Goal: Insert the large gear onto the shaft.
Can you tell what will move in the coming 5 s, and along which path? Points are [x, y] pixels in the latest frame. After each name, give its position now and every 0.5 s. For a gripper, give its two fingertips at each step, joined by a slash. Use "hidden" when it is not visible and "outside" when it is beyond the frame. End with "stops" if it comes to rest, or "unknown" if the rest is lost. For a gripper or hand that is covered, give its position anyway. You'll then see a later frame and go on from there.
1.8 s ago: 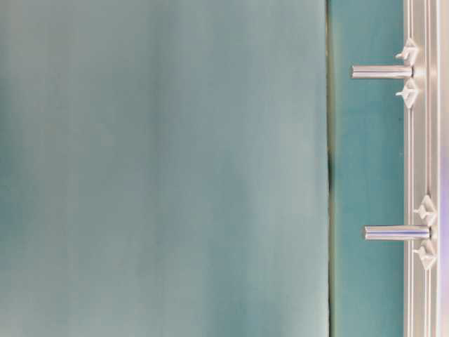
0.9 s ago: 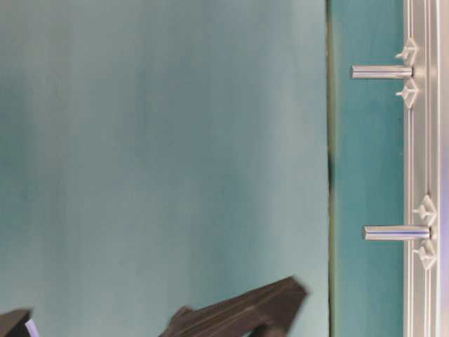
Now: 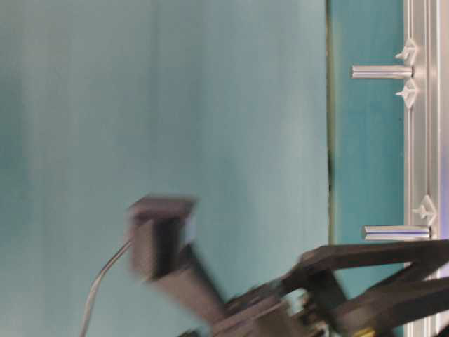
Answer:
large blue gear: hidden hidden hidden hidden [448, 228] [383, 189] [321, 126] [325, 83] [356, 72] stops
robot's left gripper: [428, 233]/outside outside outside outside outside [335, 175]/[371, 195] [214, 104]/[230, 104] [261, 63]/[288, 54] [304, 52]/[337, 40] [300, 62]/[329, 48] [313, 65]/[346, 54]

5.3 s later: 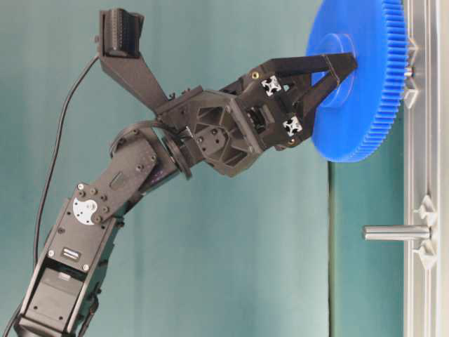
robot's left gripper: [313, 61]/[347, 51] [301, 61]/[331, 48] [302, 53]/[331, 39] [307, 61]/[337, 49] [316, 80]/[348, 71] [299, 62]/[328, 51] [297, 54]/[326, 41] [309, 55]/[341, 42] [305, 58]/[335, 45] [306, 58]/[339, 44] [305, 53]/[338, 38]

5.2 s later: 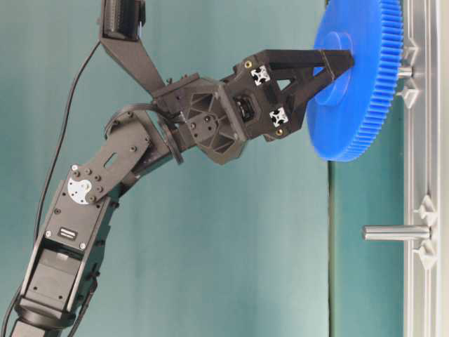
robot's left gripper: [303, 50]/[337, 35] [296, 43]/[330, 26] [263, 35]/[291, 18] [255, 28]/[258, 27] [229, 43]/[230, 43] [258, 53]/[259, 53] [305, 46]/[306, 45] [294, 50]/[295, 50] [309, 46]/[310, 45] [191, 21]/[192, 20] [334, 41]/[336, 41]

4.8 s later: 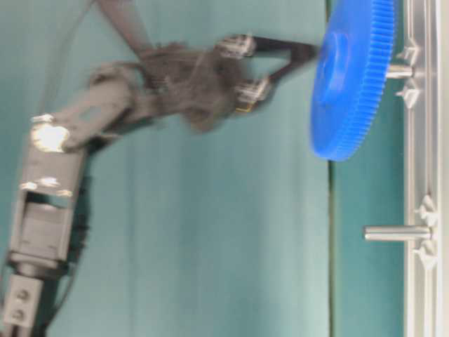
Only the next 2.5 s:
large blue gear: [353, 68] [353, 69] [372, 70] [397, 71] [400, 71] [401, 71]
robot's left gripper: [308, 36]/[310, 36] [285, 63]/[286, 62] [272, 66]/[273, 65] [329, 65]/[330, 65] [221, 83]/[222, 83] [123, 166]/[123, 167]

